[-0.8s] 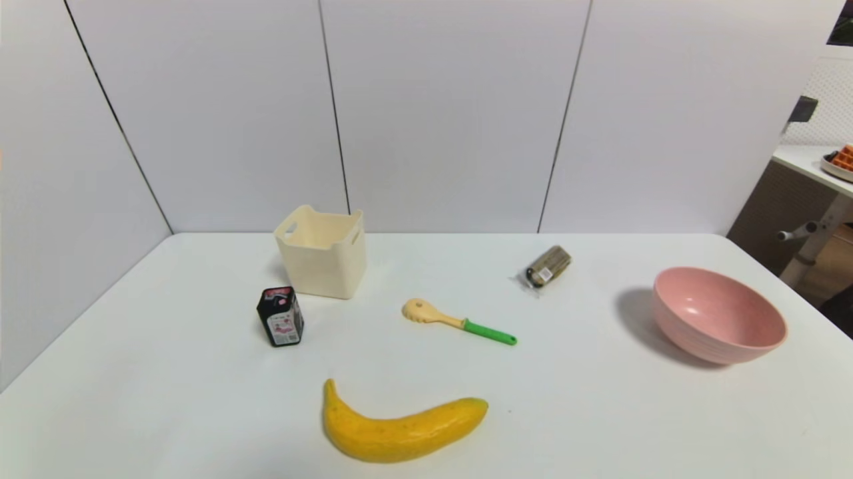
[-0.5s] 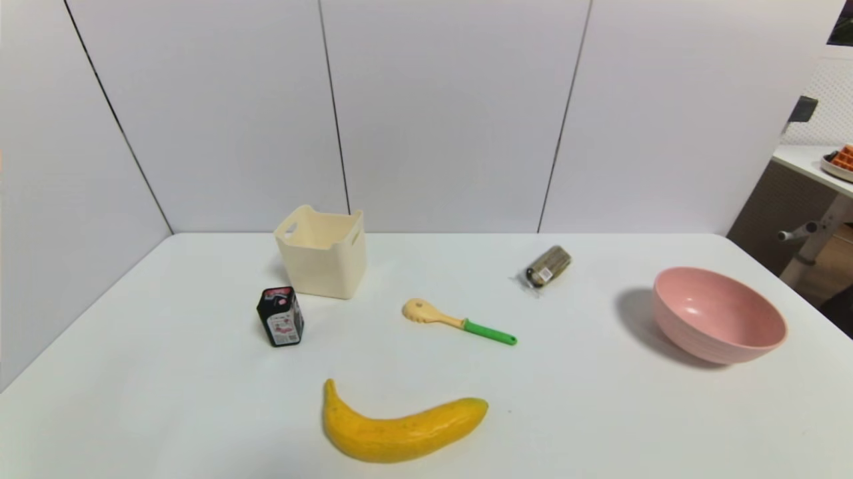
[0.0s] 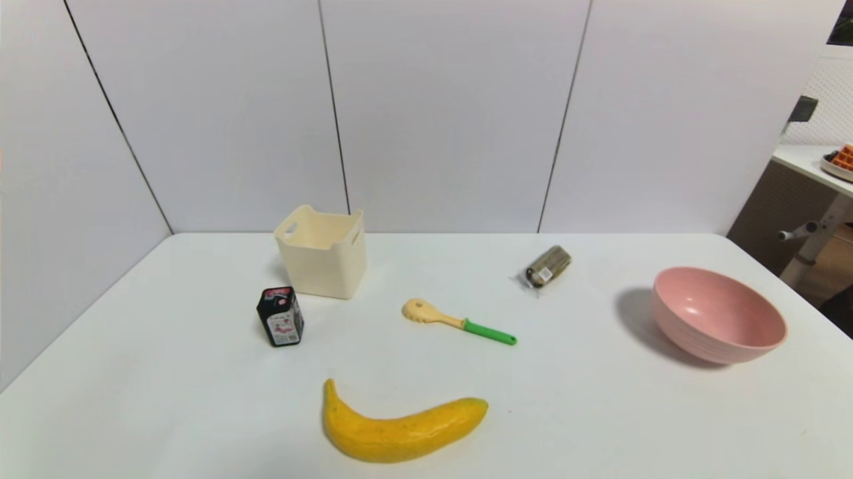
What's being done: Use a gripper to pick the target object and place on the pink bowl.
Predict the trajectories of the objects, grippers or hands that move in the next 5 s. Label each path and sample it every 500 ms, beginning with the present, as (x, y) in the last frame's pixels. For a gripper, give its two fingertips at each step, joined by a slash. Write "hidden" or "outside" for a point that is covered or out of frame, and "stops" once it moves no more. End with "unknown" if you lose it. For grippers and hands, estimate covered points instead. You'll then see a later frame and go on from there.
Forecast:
wrapped brown snack: (548, 267) (548, 267) (548, 267) (548, 267) (548, 267) (548, 267) (548, 267) (549, 268) (553, 269) (597, 229) (641, 190)
robot's right gripper: outside (832, 265)/outside (594, 109)/(649, 95) (495, 163)/(543, 150) (508, 227)/(564, 229) (522, 241)/(579, 243) (527, 257)/(583, 257) (531, 264)/(570, 264) (544, 268)/(556, 268) (551, 252)/(564, 252) (615, 183)/(630, 184)

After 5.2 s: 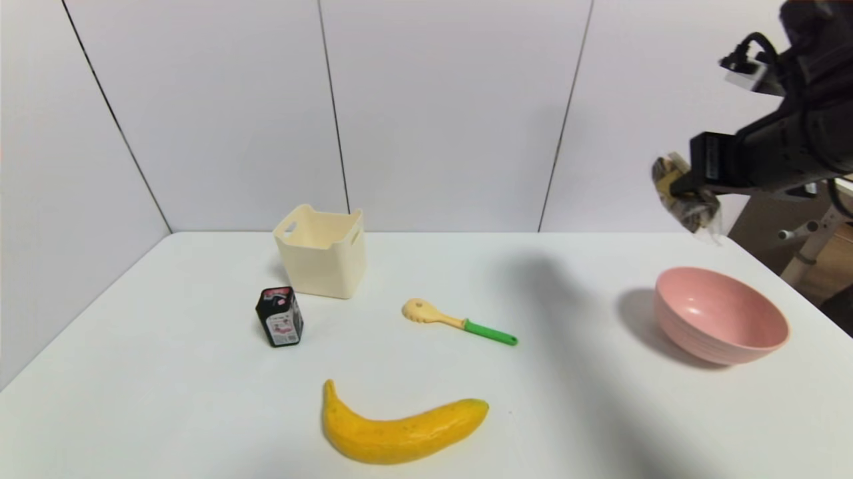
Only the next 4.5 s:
wrapped brown snack: (686, 194) (740, 257) (726, 272) (709, 284) (695, 301) stops
robot's right gripper: (669, 192)/(686, 194) (735, 270)/(751, 270) (707, 263)/(722, 264) (695, 272)/(726, 273) (702, 238)/(760, 240) (799, 303)/outside outside outside outside outside

